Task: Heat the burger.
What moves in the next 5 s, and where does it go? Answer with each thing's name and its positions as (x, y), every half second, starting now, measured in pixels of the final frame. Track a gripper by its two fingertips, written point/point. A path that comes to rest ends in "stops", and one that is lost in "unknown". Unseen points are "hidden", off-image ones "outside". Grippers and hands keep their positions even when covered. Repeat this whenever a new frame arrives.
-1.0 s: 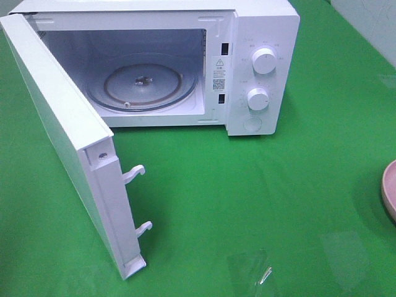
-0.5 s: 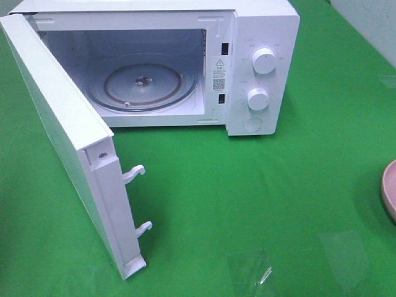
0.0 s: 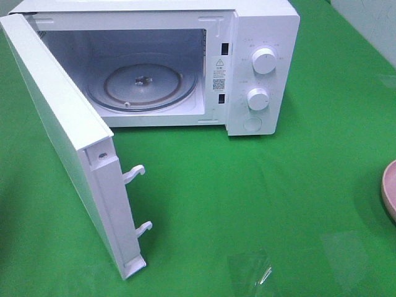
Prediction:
white microwave door: (73, 140) (73, 140) (76, 139) (118, 95) (127, 81) (127, 80) stops
black robot gripper: outside outside (29, 97)/(25, 74) (79, 97)/(71, 76) (124, 87)/(110, 68) (165, 83)/(148, 65) (204, 87)/(184, 69) (233, 88)/(212, 70) (256, 76)/(233, 65) (272, 106)/(253, 88) (228, 218)/(233, 197)

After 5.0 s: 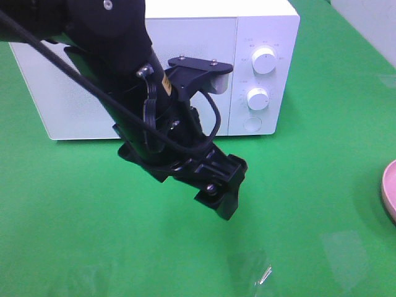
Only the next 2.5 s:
black robot gripper: (228, 218)/(233, 197) (160, 215)/(168, 193) (11, 217)/(18, 199) outside outside outside

